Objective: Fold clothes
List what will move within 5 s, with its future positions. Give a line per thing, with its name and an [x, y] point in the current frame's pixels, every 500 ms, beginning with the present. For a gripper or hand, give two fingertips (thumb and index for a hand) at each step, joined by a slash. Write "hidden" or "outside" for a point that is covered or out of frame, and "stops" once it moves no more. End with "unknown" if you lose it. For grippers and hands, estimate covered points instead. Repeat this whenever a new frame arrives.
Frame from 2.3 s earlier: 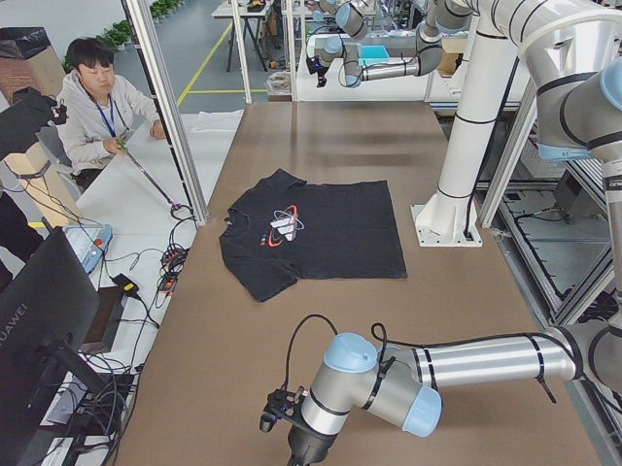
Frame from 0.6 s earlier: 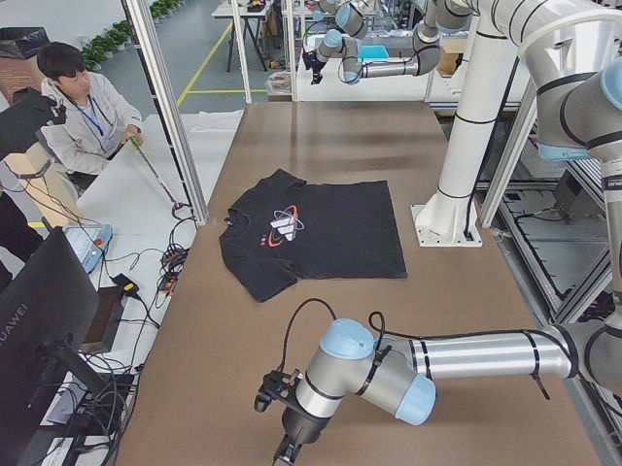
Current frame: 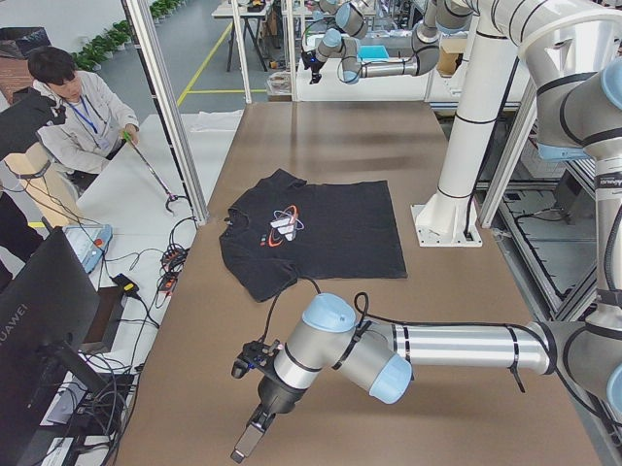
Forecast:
green-handled reacher tool: [154, 172] [154, 172] [154, 172] [154, 172] [154, 172] [155, 171] [159, 170] [164, 169] stops
left gripper: [231, 456]/[240, 462] [221, 412]/[229, 417] [211, 368]/[218, 373] [212, 330]/[219, 335] [232, 309]/[239, 312] [245, 308]/[252, 312] [247, 305]/[254, 308] [250, 301]/[254, 303] [251, 295]/[255, 296] [252, 283]/[256, 284] [254, 250]/[258, 251]
right gripper: [310, 83]/[316, 84] [304, 98]/[309, 99] [297, 114]/[303, 114] [294, 130]/[298, 130] [294, 143]/[299, 142] [295, 147]/[300, 146] stops
hand on the left: [115, 153]/[117, 158] [114, 155]/[116, 159] [114, 156]/[116, 160] [113, 157]/[115, 161] [113, 158]/[115, 161] [118, 154]/[120, 155] [130, 141]/[134, 144] [146, 137]/[151, 142] [152, 135]/[157, 141] stops
hand on the right: [123, 134]/[130, 142] [123, 134]/[129, 141] [123, 133]/[129, 140] [123, 133]/[129, 141] [126, 134]/[130, 142] [130, 131]/[133, 139] [138, 130]/[142, 137] [149, 129]/[153, 136] stops

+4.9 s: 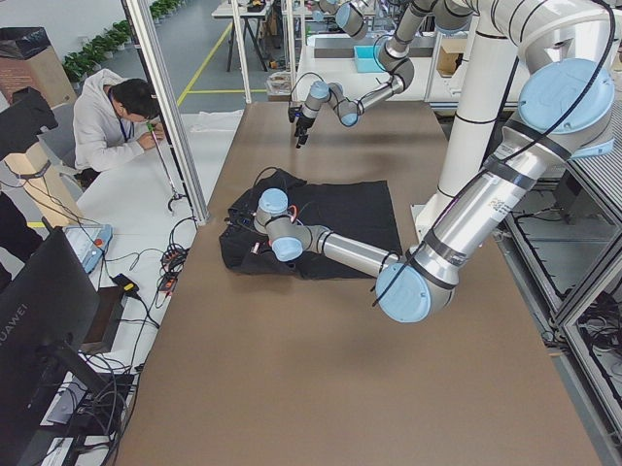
left gripper: [253, 252]/[257, 253] [260, 239]/[264, 240] [268, 226]/[272, 227] [268, 223]/[273, 224] [266, 221]/[272, 223] [264, 219]/[271, 221] [264, 220]/[270, 222] [263, 220]/[270, 222] [261, 223]/[268, 225] [257, 231]/[264, 233] [254, 235]/[261, 238]
right gripper: [296, 148]/[301, 147] [296, 148]/[301, 147] [296, 148]/[301, 147] [291, 154]/[296, 154] [284, 162]/[289, 163] [277, 170]/[282, 172] [276, 169]/[280, 171] [276, 168]/[279, 170] [275, 171]/[278, 172] [276, 180]/[279, 181] [277, 190]/[280, 191]

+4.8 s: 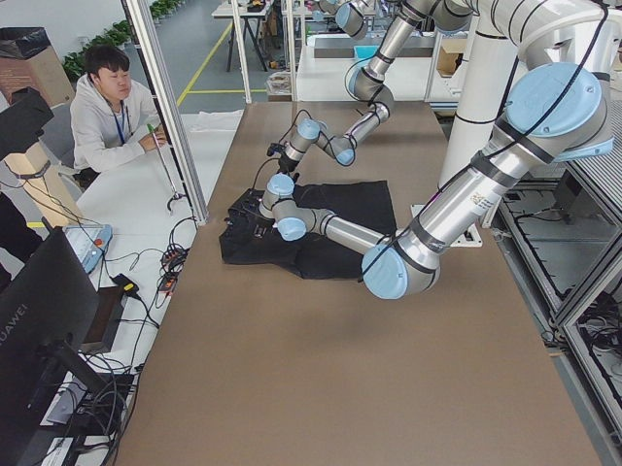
left gripper: [255, 235]/[261, 238] [254, 236]/[261, 239] [255, 238]/[262, 240] [261, 240]/[269, 242] [281, 243]/[289, 246] [323, 248]/[330, 251] [364, 254]/[371, 256] [394, 261]/[402, 264] [401, 275]/[409, 278] [404, 283]/[413, 286] [404, 280]/[412, 283]
right gripper: [276, 185]/[279, 186] [278, 197]/[281, 198] [281, 202]/[285, 203] [286, 193]/[291, 195] [299, 187]/[304, 189] [323, 184]/[328, 185] [347, 181]/[353, 182] [366, 179]/[371, 180] [372, 180]/[377, 181] stops
hand on the right: [154, 130]/[157, 136] [154, 130]/[157, 136] [154, 130]/[158, 136] [154, 130]/[158, 136] [147, 123]/[150, 127] [130, 107]/[130, 105] [112, 90]/[109, 82] [108, 86]/[105, 77] [134, 109]/[136, 109] [151, 124]/[155, 130] [152, 126]/[155, 132]

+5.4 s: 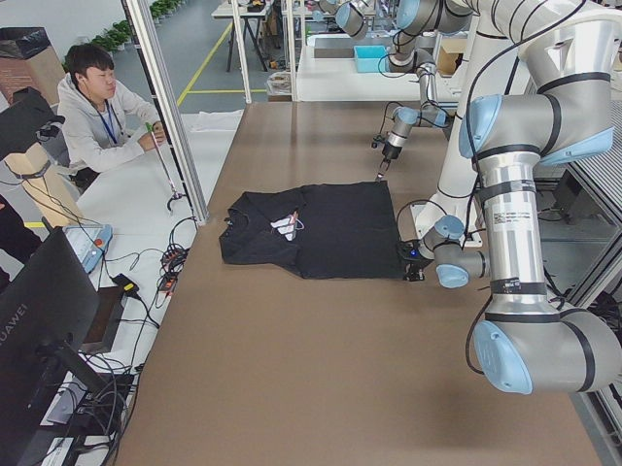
black printed T-shirt: [313, 230] [313, 230] [313, 230] [313, 230] [313, 230] [313, 230] [313, 230] [313, 229] [312, 229] [307, 226] [301, 224]
left gripper: [403, 279]/[411, 282] [403, 278]/[410, 281] [404, 277]/[409, 279] [404, 275]/[408, 277] [404, 274]/[407, 276] [404, 273]/[407, 275] [404, 270]/[407, 272] [403, 266]/[406, 268] [401, 260]/[404, 262] [384, 239]/[388, 240] [368, 218]/[372, 218]
right gripper: [375, 181]/[380, 182] [375, 181]/[380, 182] [376, 181]/[381, 182] [378, 181]/[382, 182] [380, 181]/[383, 182] [383, 181]/[386, 182] [384, 180]/[387, 181] [384, 179]/[387, 180] [383, 176]/[386, 177] [375, 163]/[377, 164] [366, 149]/[369, 150]

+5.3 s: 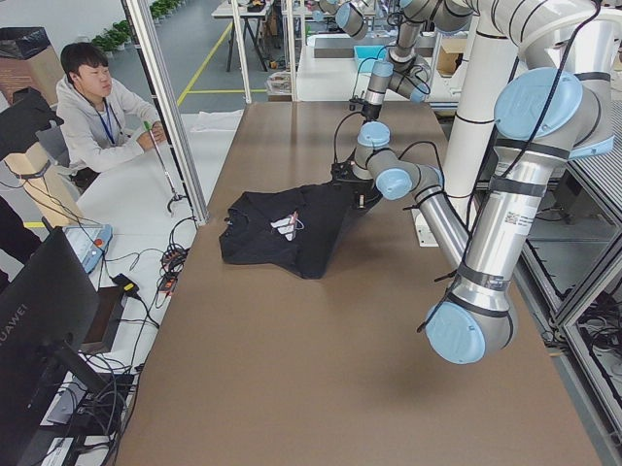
black printed T-shirt: [298, 222] [319, 224] [339, 225] [348, 227] [338, 228] [330, 230] [324, 231] [323, 232] stops
left gripper: [360, 207]/[363, 207] [383, 208]/[387, 208] [406, 210]/[410, 210] [400, 212]/[404, 212] [355, 217]/[358, 217] [326, 226]/[329, 226] [301, 235]/[305, 235] [290, 246]/[295, 246] [279, 257]/[285, 258] [274, 260]/[282, 261] [288, 270]/[297, 272]
right gripper: [362, 142]/[364, 143] [380, 142]/[383, 143] [399, 142]/[401, 143] [397, 146]/[400, 147] [368, 153]/[371, 154] [350, 154]/[353, 155] [335, 157]/[337, 158] [328, 162]/[331, 163] [321, 168]/[324, 169] [314, 177]/[318, 178] [312, 180]/[316, 181]
hand on the right: [153, 127]/[155, 134] [153, 127]/[155, 134] [153, 127]/[155, 134] [153, 127]/[155, 134] [153, 127]/[155, 134] [153, 127]/[155, 134] [150, 123]/[153, 128] [142, 108]/[145, 105] [133, 92]/[137, 82] [131, 86]/[135, 73] [131, 85]/[135, 73]

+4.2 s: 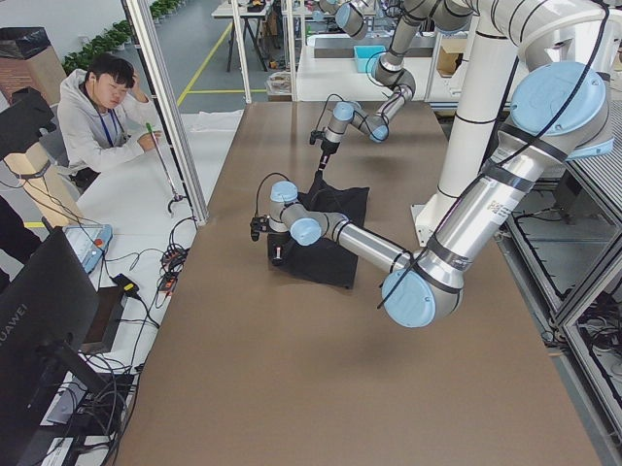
black printed T-shirt: [321, 233] [321, 234] [320, 234] [319, 234] [318, 234] [317, 234] [315, 235] [307, 236] [297, 237] [288, 239] [283, 240]
left gripper: [275, 261]/[281, 262] [274, 260]/[284, 262] [296, 276]/[305, 278] [318, 292]/[326, 294] [338, 304]/[344, 307] [336, 299]/[341, 301] [333, 293]/[337, 295] [293, 287]/[297, 289] [252, 279]/[256, 281] [229, 269]/[233, 271] [216, 263]/[221, 265]
right gripper: [319, 170]/[322, 171] [312, 181]/[316, 182] [313, 180]/[317, 181] stops

